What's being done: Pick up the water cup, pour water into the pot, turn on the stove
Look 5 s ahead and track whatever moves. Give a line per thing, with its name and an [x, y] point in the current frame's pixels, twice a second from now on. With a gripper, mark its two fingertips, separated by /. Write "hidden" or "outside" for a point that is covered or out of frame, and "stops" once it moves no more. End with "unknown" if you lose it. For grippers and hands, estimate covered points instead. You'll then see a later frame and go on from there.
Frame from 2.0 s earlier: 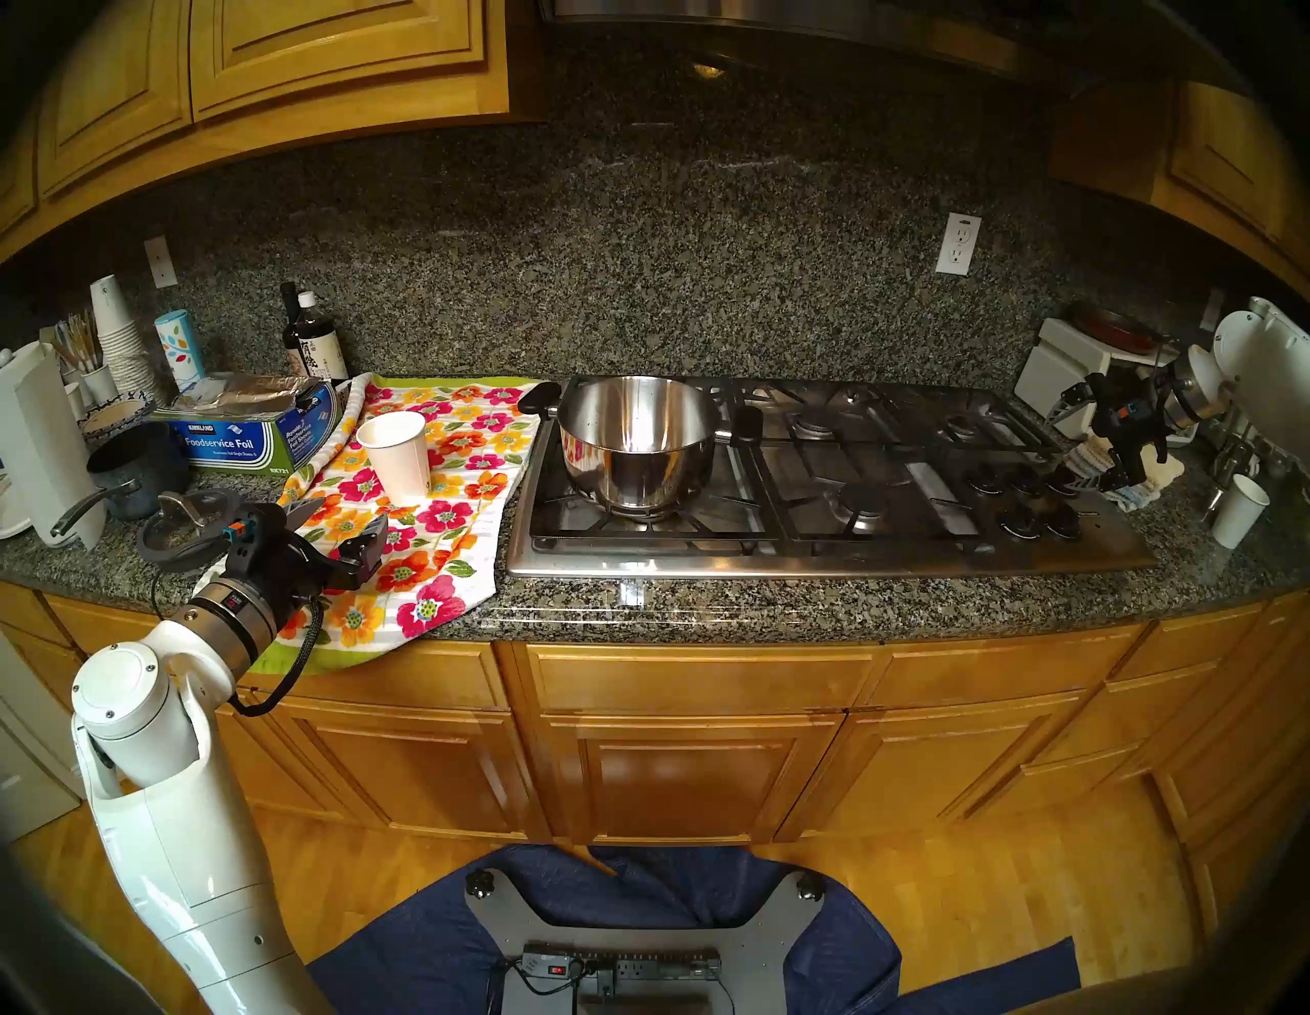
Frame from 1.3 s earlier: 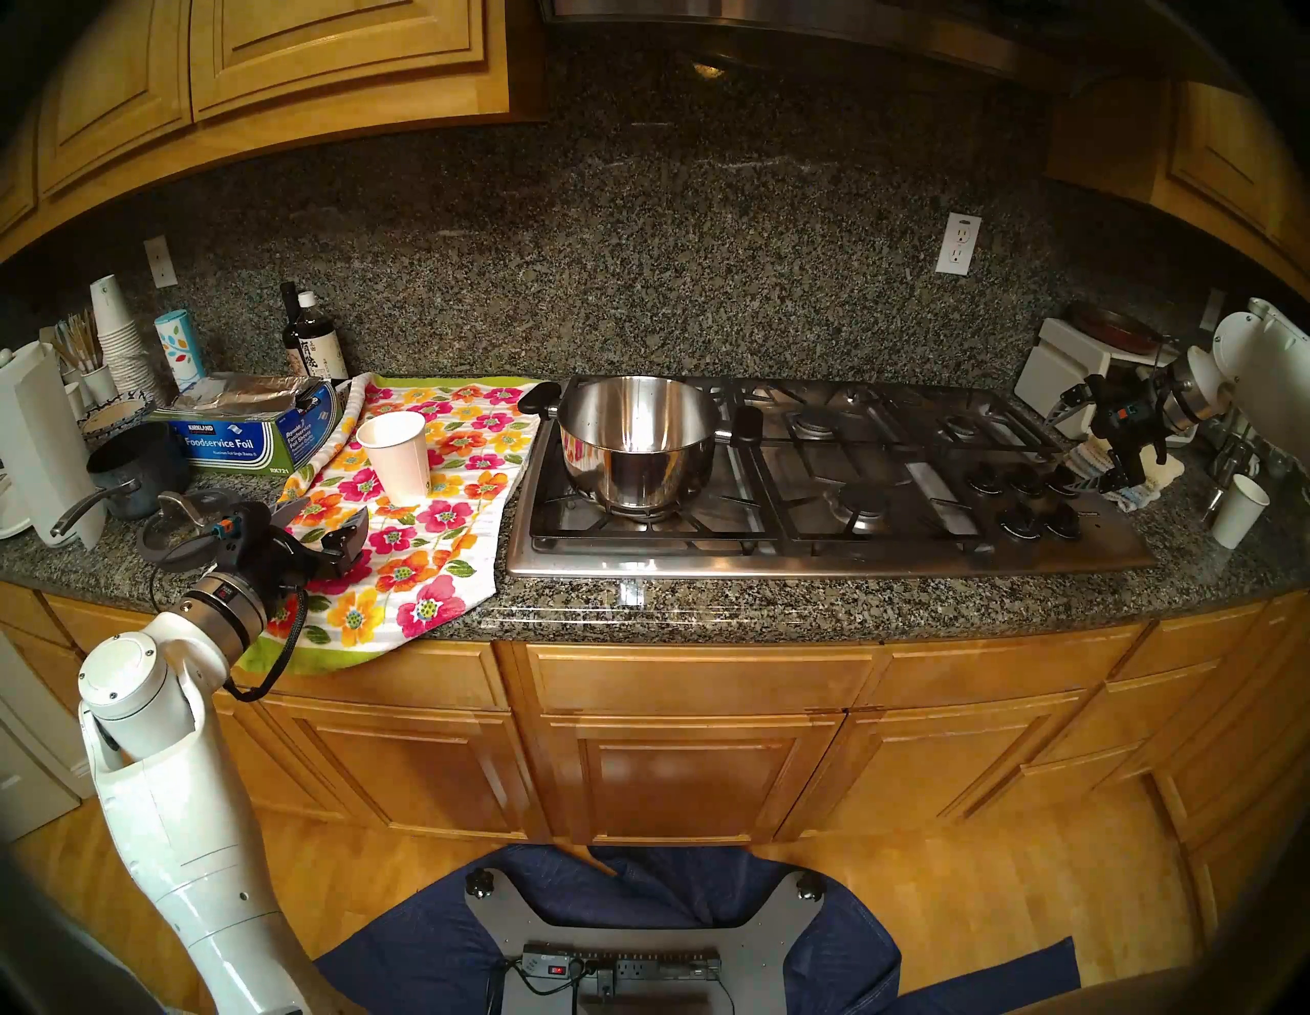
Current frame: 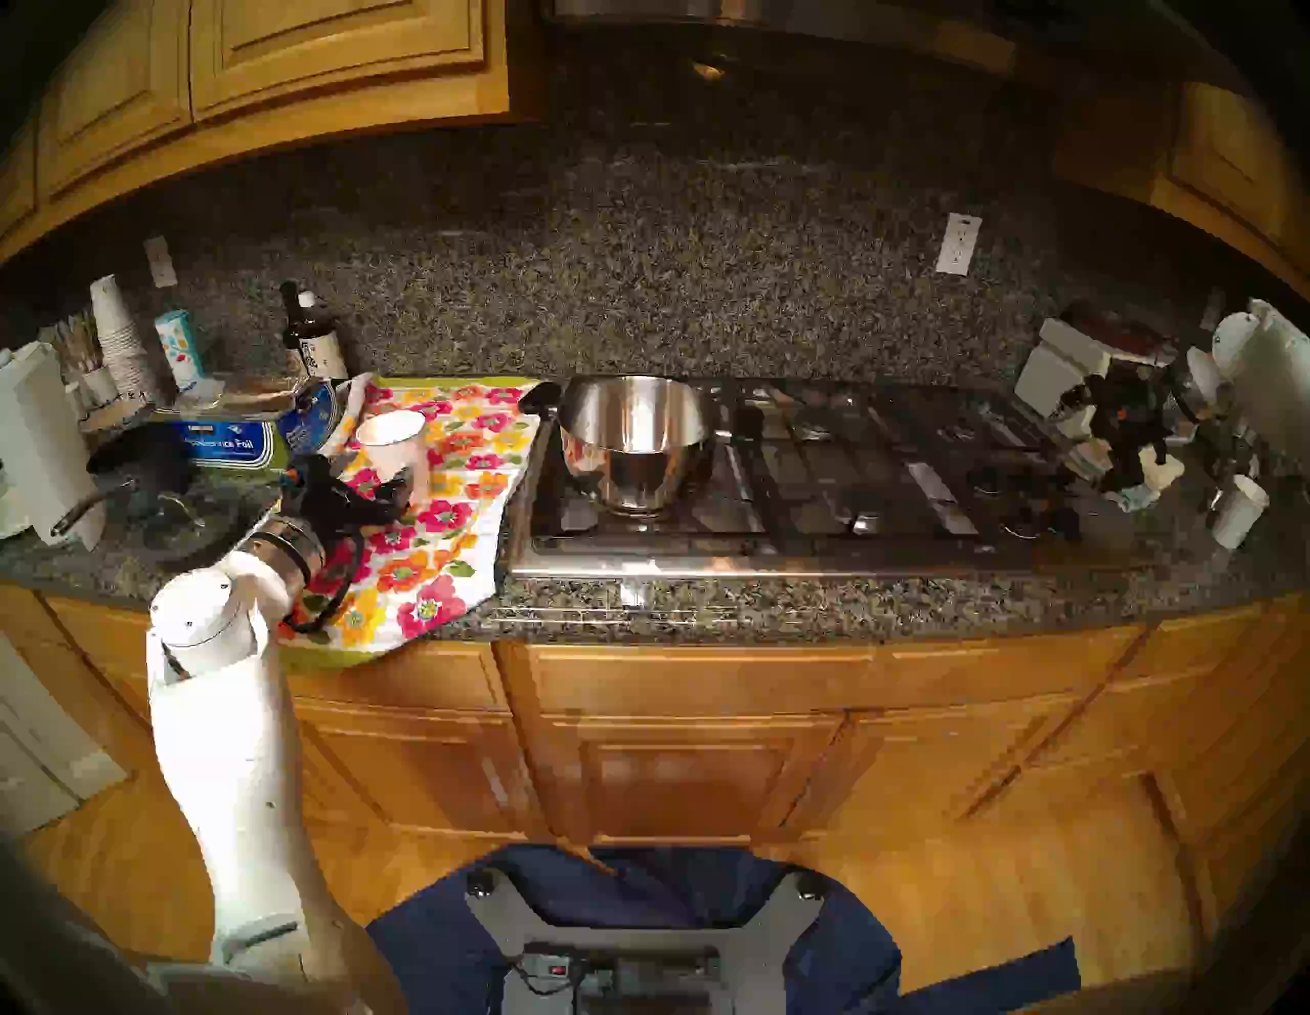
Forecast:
white paper cup: [397, 456] [397, 456] [397, 456] [397, 456] [397, 456] [398, 455] [399, 452] [407, 449] [414, 447] [411, 423] [419, 406]
robot's left gripper: [338, 465]/[393, 477] [347, 455]/[402, 467] [349, 457]/[403, 469] [352, 459]/[406, 470] [357, 458]/[410, 469] [362, 453]/[414, 465] [365, 447]/[417, 457] [381, 447]/[411, 454] [393, 441]/[423, 450] [387, 414]/[418, 424] [393, 399]/[424, 411]

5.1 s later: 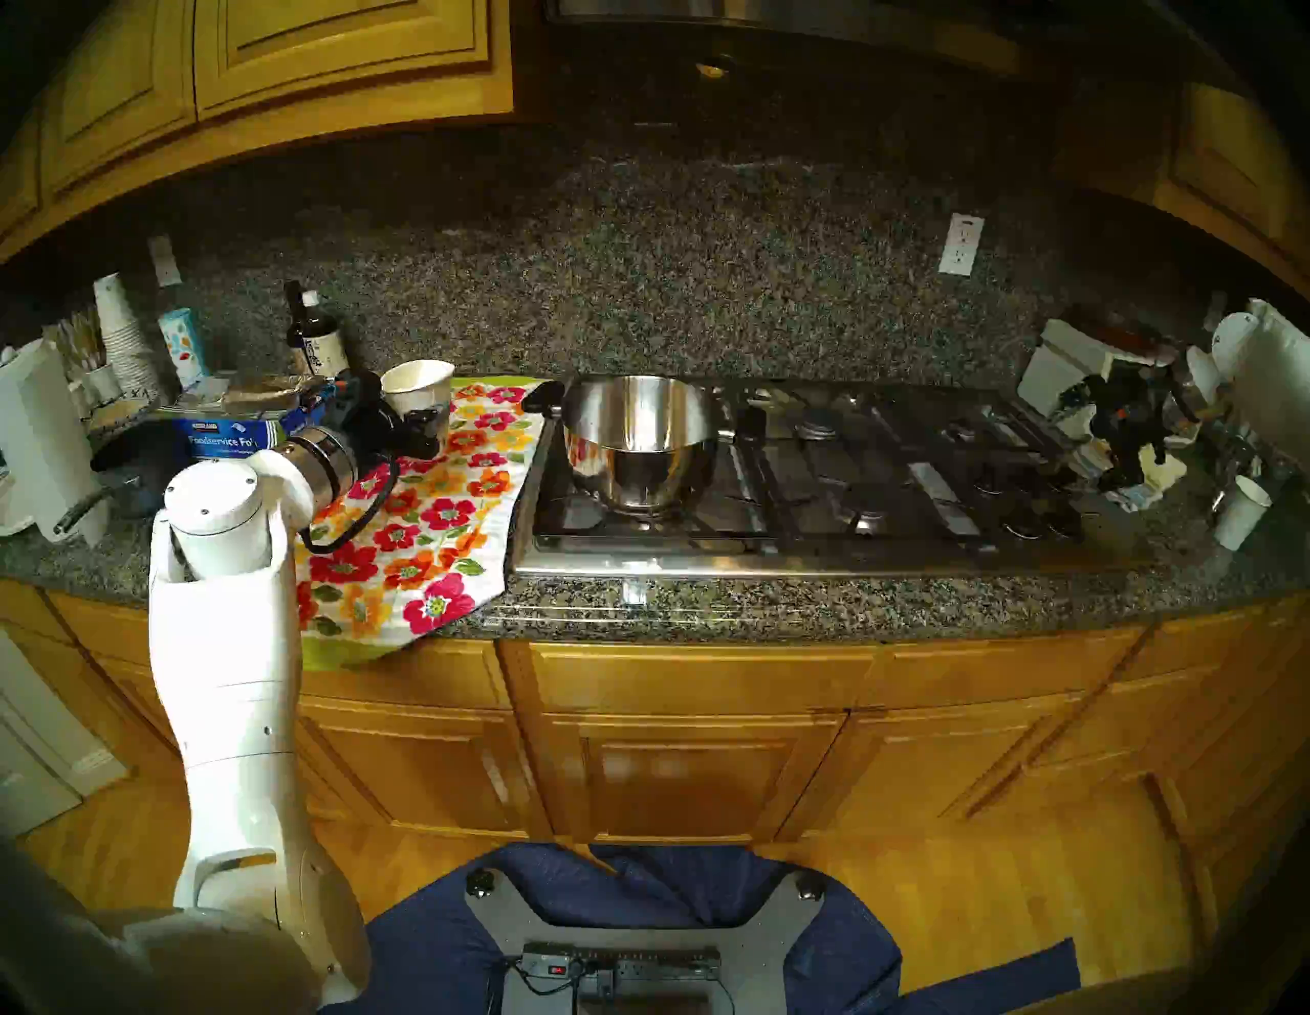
white paper cup: [422, 403] [430, 385] [452, 363] [481, 346] [507, 333] [530, 327] [553, 334] [567, 340] [568, 342] [566, 334] [566, 329]
robot's left gripper: [397, 395]/[428, 408] [405, 375]/[436, 390] [427, 349]/[457, 366] [464, 328]/[493, 348] [490, 311]/[518, 334] [514, 308]/[540, 333] [541, 312]/[565, 340] [553, 322]/[574, 353] [557, 324]/[574, 357] [552, 314]/[566, 349] [563, 301]/[574, 338]

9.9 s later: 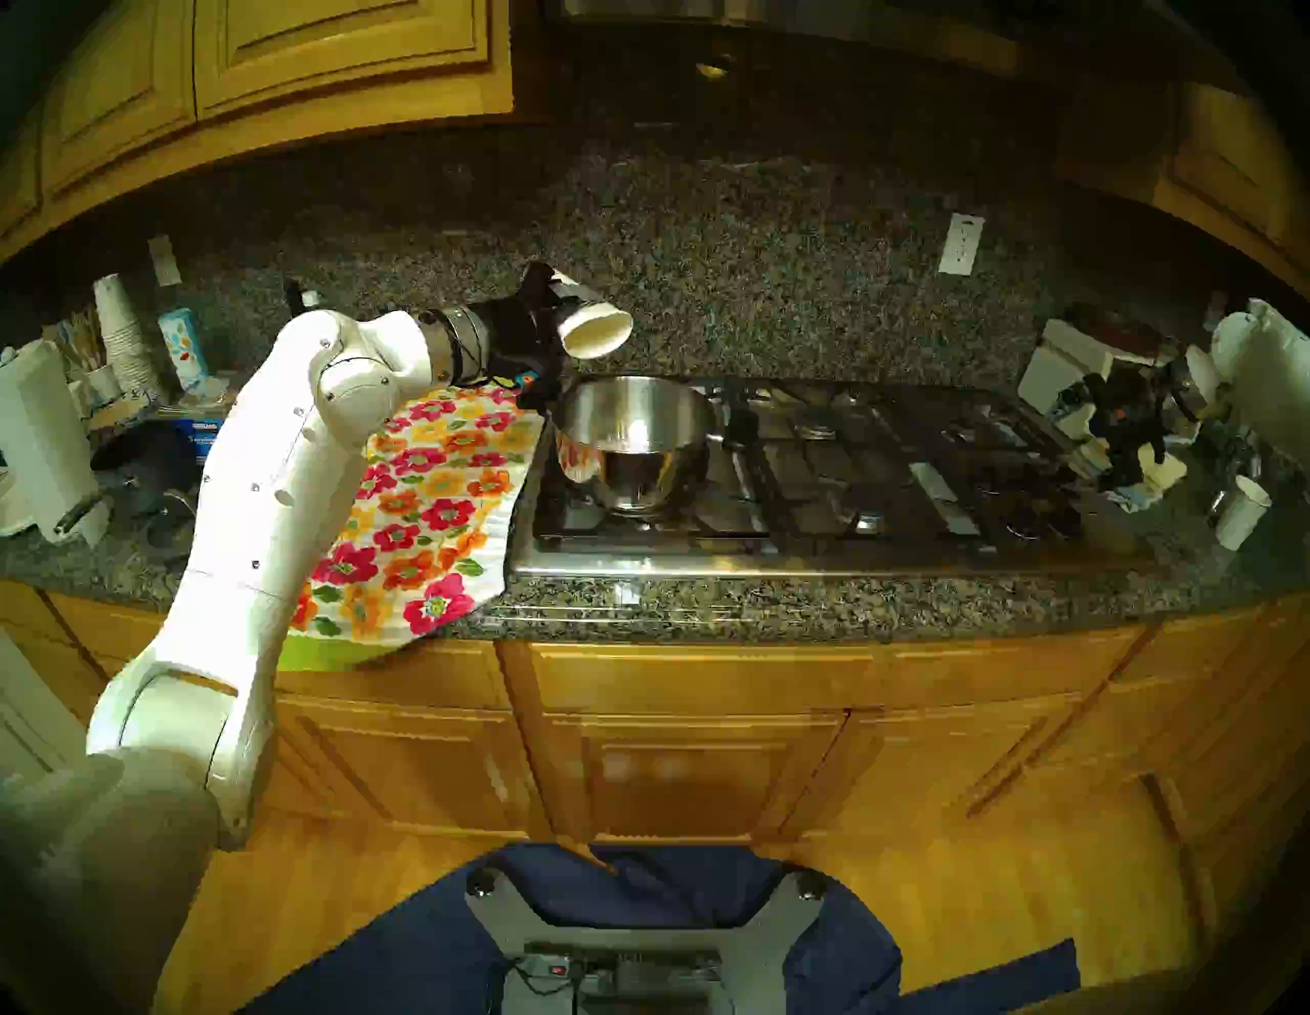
white paper cup: [581, 319] [577, 309] [552, 292] [514, 290] [476, 294] [441, 320] [418, 344] [403, 379] [396, 409] [390, 432] [384, 456]
robot's left gripper: [579, 303]/[570, 333] [576, 300]/[568, 330] [550, 258]/[551, 294] [498, 241]/[514, 278] [453, 286]/[476, 318] [414, 312]/[443, 338] [396, 339]/[425, 360] [380, 374]/[410, 392] [374, 408]/[404, 423] [364, 431]/[393, 444] [360, 454]/[388, 466]

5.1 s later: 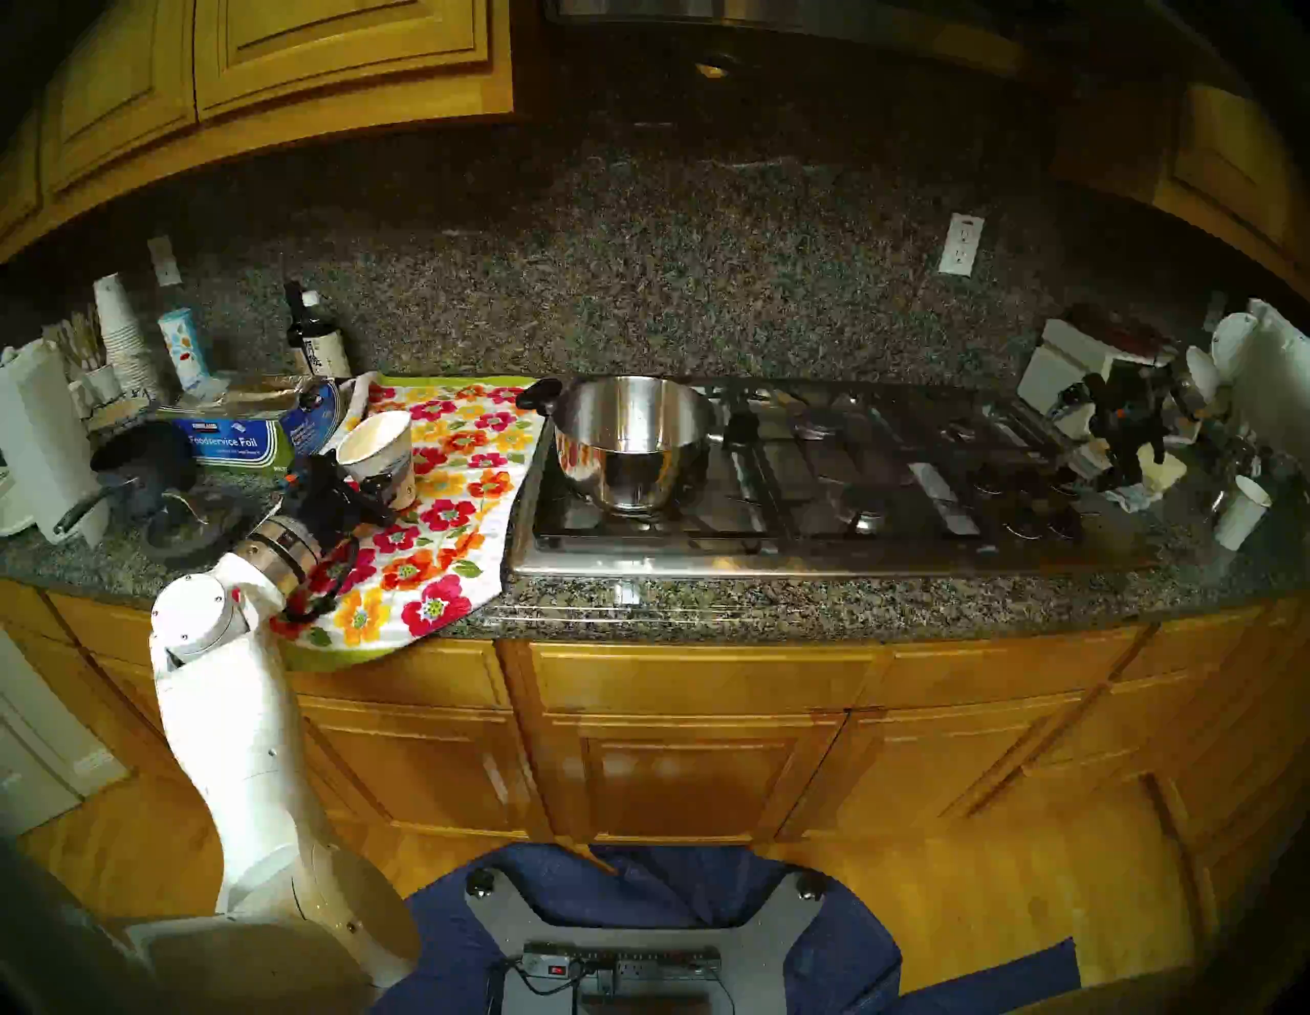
robot's left gripper: [359, 456]/[386, 467] [351, 450]/[399, 474] [347, 447]/[398, 472] [340, 453]/[392, 477] [330, 457]/[383, 482] [320, 465]/[375, 490] [301, 469]/[357, 494] [298, 460]/[355, 483] stops
robot's right gripper: [1071, 419]/[1093, 475] [1071, 419]/[1093, 475] [1071, 419]/[1093, 475] [1071, 419]/[1093, 475] [1071, 419]/[1093, 475] [1071, 420]/[1093, 475] [1071, 420]/[1093, 475] [1071, 420]/[1093, 475] [1071, 420]/[1093, 475] [1071, 416]/[1091, 472] [1068, 389]/[1074, 443]

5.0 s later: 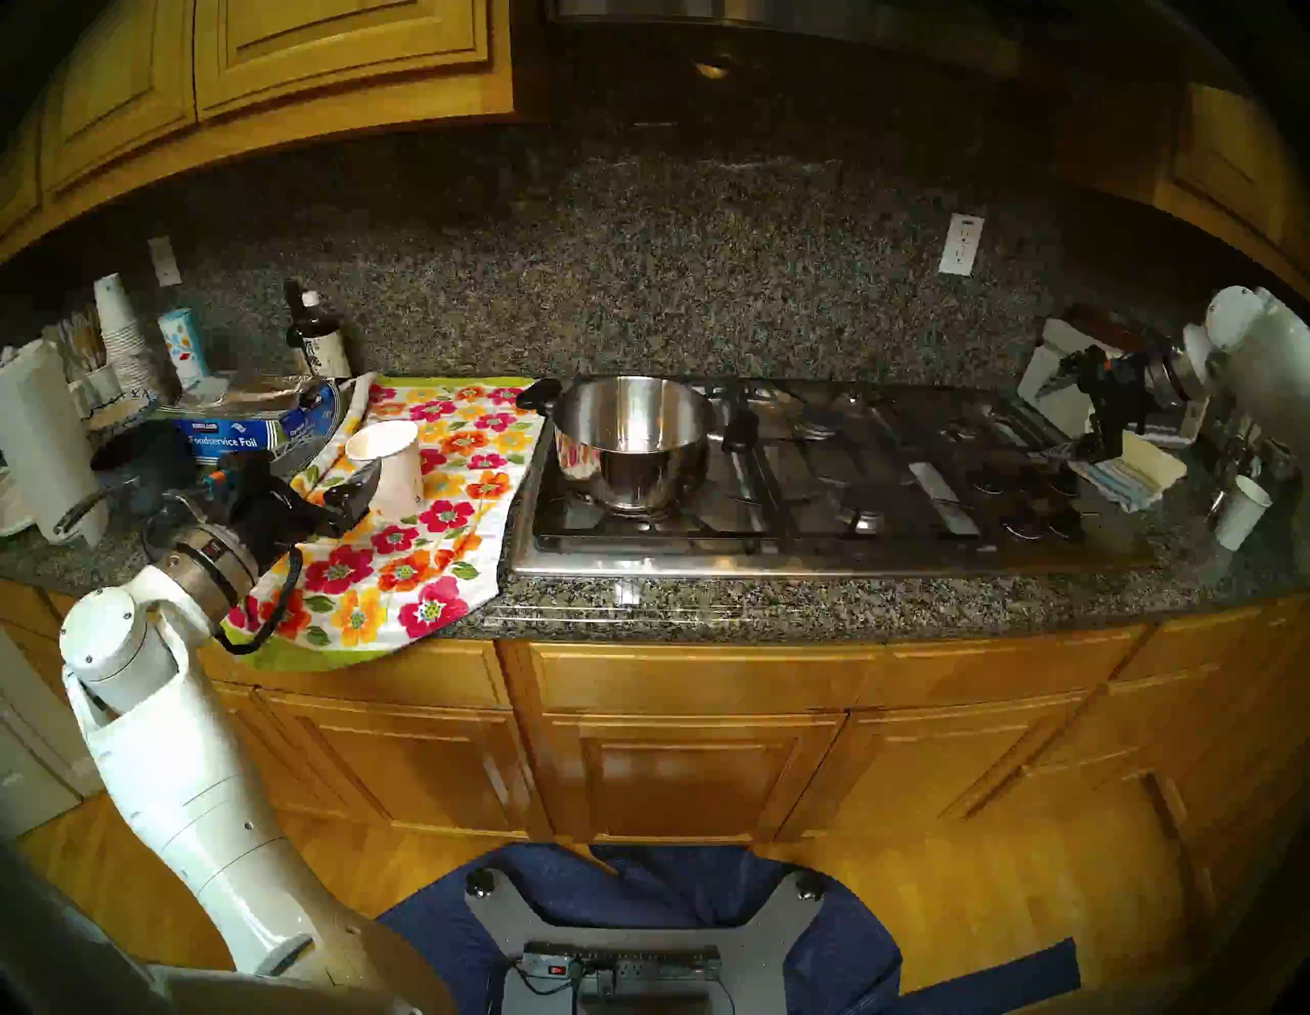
robot's right gripper: [1068, 389]/[1074, 443] [1068, 403]/[1065, 452] [1087, 403]/[1072, 443] [1090, 391]/[1068, 426] [1090, 389]/[1064, 419] [1088, 390]/[1058, 410] [1079, 405]/[1049, 420] [1075, 417]/[1043, 427] [1081, 431]/[1046, 438] [1083, 436]/[1048, 439] [1068, 429]/[1035, 429]

